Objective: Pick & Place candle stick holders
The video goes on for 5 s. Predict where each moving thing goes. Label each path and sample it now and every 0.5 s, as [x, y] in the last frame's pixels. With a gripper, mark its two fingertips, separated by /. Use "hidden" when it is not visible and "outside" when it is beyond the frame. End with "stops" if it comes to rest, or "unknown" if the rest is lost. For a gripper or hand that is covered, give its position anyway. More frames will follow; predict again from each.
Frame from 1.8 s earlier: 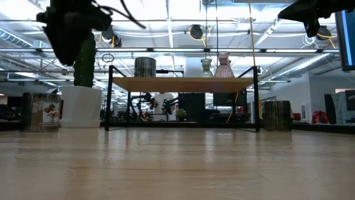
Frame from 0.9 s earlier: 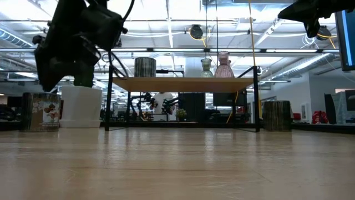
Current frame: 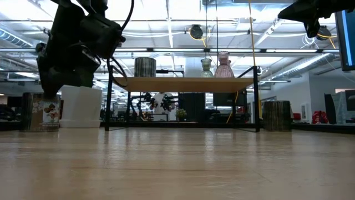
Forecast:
striped glass candle holder with picture tag: [41, 112] [40, 112] [41, 112] [42, 111] [43, 110] [46, 110] [48, 107] [52, 103] [60, 103] [84, 92] [118, 72]
robot's left gripper: [43, 92]/[45, 98] [48, 94]/[51, 100] [40, 101]/[42, 107] [43, 104]/[44, 106] [44, 104]/[44, 105] [55, 100]/[55, 100] [50, 94]/[50, 94] [54, 84]/[54, 84] [63, 85]/[63, 85] [82, 69]/[82, 69] [122, 43]/[122, 43]

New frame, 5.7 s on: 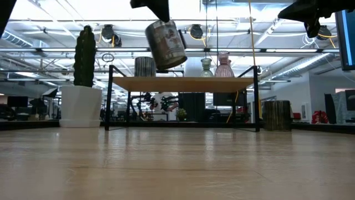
striped glass candle holder with picture tag: [166, 45] [168, 51] [170, 52] [170, 51] [170, 58] [170, 63] [170, 64] [169, 68] stops
robot's left gripper: [168, 22]/[168, 22] [170, 34]/[170, 34] [172, 35]/[172, 35] [172, 33]/[172, 33] [175, 46]/[175, 46] [173, 48]/[173, 48] [172, 48]/[172, 48] [173, 55]/[173, 55] stops

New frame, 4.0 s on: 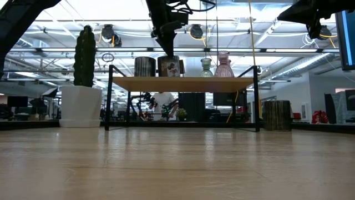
robot's left gripper: [172, 56]/[172, 56] [171, 56]/[172, 56] [172, 56]/[173, 56] [172, 42]/[176, 42] [171, 17]/[175, 14] outside outside outside outside [118, 5]/outside [115, 8]/outside
robot's right gripper: [277, 18]/[277, 19] [277, 18]/[277, 19] [277, 18]/[277, 19] [277, 18]/[277, 19] [277, 18]/[277, 19] [276, 19]/[276, 19] [264, 24]/[264, 25] [275, 35]/[275, 35] [287, 55]/[287, 55] [288, 64]/[289, 63] [286, 69]/[286, 68]

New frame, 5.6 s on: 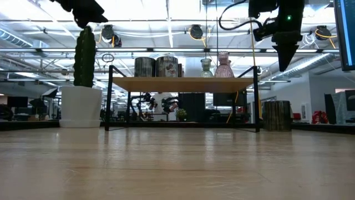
dark striped glass candle holder: [277, 116] [277, 116] [277, 116] [277, 116] [277, 116] [280, 116] [285, 116] [290, 115] [296, 107] [307, 100] [307, 97]
robot's left gripper: [108, 20]/[106, 12] [104, 23]/[101, 15] [104, 26]/[103, 20] [103, 28]/[102, 22] [103, 29]/[102, 22] [103, 29]/[102, 22] [103, 29]/[102, 22] [103, 29]/[101, 23] [102, 29]/[102, 22] [105, 25]/[105, 17] [105, 26]/[105, 16]
robot's right gripper: [283, 73]/[283, 71] [295, 93]/[294, 91] [289, 93]/[285, 91] [284, 95]/[280, 92] [285, 104]/[281, 101] [286, 106]/[284, 105] [284, 105]/[284, 105] [291, 102]/[291, 102] [294, 94]/[294, 94] [305, 81]/[305, 81] [320, 81]/[320, 81]

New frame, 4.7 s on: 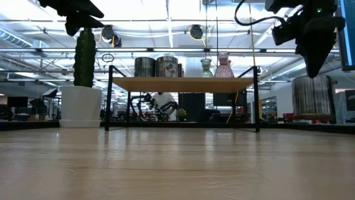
dark striped glass candle holder: [312, 98] [303, 96] [258, 83] [206, 68] [189, 58] [186, 53] [183, 47] [184, 48] [186, 50] stops
robot's left gripper: [105, 25]/[105, 16] [104, 25]/[105, 14] [103, 18]/[101, 6] [121, 6]/outside outside outside [160, 19]/[170, 6] [159, 17]/[169, 2] [165, 9]/outside [171, 18]/[166, 21] [174, 17]/[169, 19]
robot's right gripper: [312, 79]/[312, 79] [316, 79]/[316, 79] [269, 58]/[269, 58] [223, 50]/[223, 50] [207, 38]/[207, 38] [212, 32]/[212, 32] [210, 28]/[210, 28] [211, 27]/[211, 27] [212, 26]/[212, 26] [214, 31]/[214, 31] [215, 31]/[215, 31]

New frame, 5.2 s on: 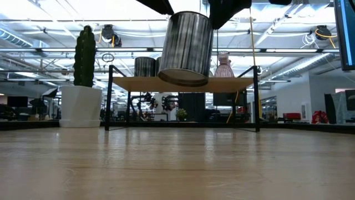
dark striped glass candle holder: [186, 49] [192, 49] [208, 51] [220, 58] [215, 86] [225, 104] [232, 99] [220, 86] [206, 71] [205, 64] [210, 60]
robot's left gripper: [173, 13]/[170, 13] [165, 8]/[158, 8] [164, 7]/[153, 10] [166, 20]/[156, 25] [175, 9]/[163, 13] [185, 35]/[176, 41] [169, 46]/[161, 50] [184, 13]/[189, 3] [190, 18]/[197, 7] [177, 32]/[185, 22] [177, 31]/[185, 20]
robot's right gripper: [213, 28]/[213, 28] [218, 25]/[218, 25] [230, 26]/[230, 26] [246, 25]/[245, 25] [242, 65]/[242, 65] [246, 74]/[246, 74] [256, 74]/[256, 74] [235, 50]/[235, 50] [233, 48]/[233, 48] [235, 42]/[235, 42] [238, 38]/[238, 38]

